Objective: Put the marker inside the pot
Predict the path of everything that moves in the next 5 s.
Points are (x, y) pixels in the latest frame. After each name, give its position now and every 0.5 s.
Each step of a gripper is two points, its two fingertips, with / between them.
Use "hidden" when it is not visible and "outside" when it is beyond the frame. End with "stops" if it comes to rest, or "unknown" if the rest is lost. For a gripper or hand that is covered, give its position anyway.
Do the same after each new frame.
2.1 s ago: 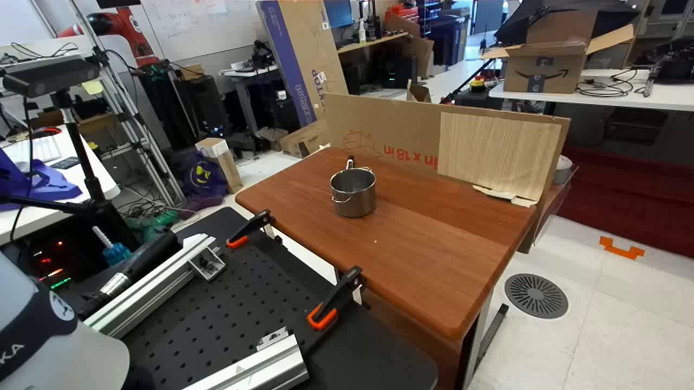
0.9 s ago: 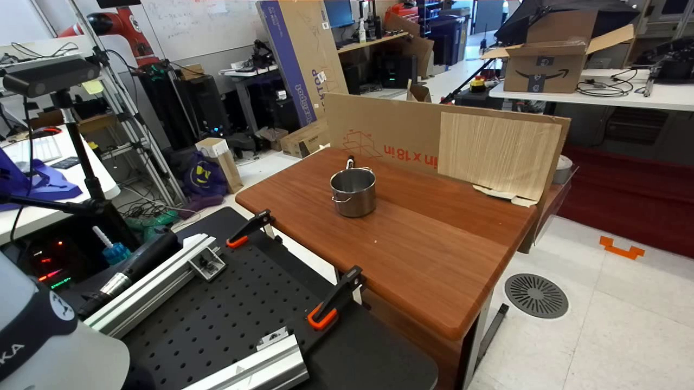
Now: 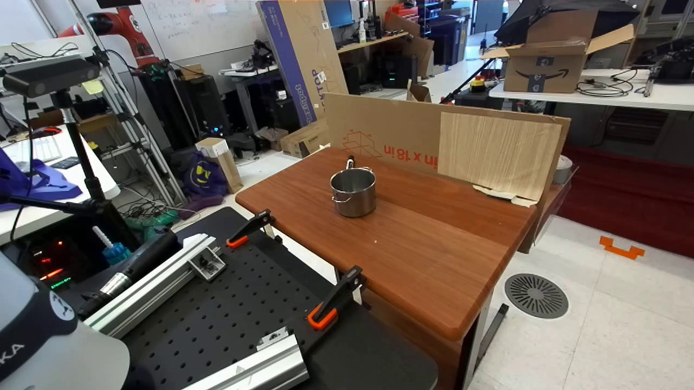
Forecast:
gripper: outside outside outside outside outside outside outside outside outside (299, 27)/(262, 36) (352, 59)/(312, 70)

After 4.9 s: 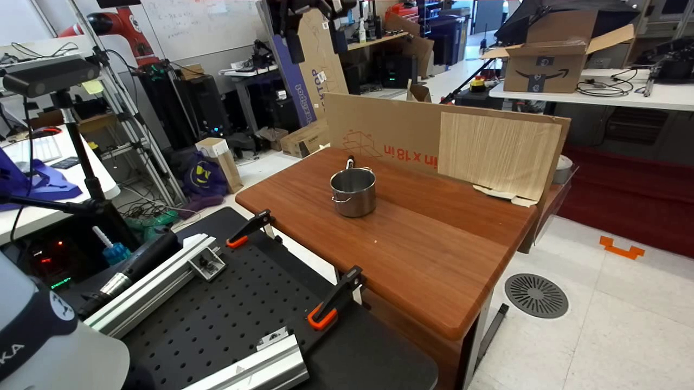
gripper: (341, 52)/(302, 62) (370, 76)/(331, 86) (373, 98)/(336, 106) (365, 119)/(331, 124) (364, 142)/(330, 145) (362, 158)/(329, 159) (365, 159)/(333, 162) (364, 165)/(338, 167) (356, 167)/(348, 168) (357, 166)/(351, 167) (358, 158)/(351, 159)

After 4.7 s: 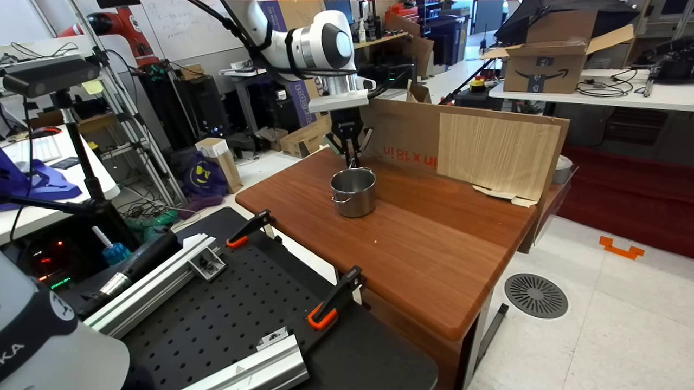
black and white marker: (352, 166) (350, 158) (350, 148) (351, 142) (352, 146) (353, 152) (353, 159) (352, 167) (352, 175) (353, 178) (354, 180)
gripper: (358, 165)/(352, 166) (357, 154)/(350, 155) (357, 141)/(350, 143) (356, 130)/(349, 131) (361, 134)/(354, 135) (364, 136)/(356, 137) (361, 148)/(354, 149) (360, 157)/(352, 158) (360, 163)/(353, 164) (369, 161)/(343, 162) (373, 153)/(338, 155)

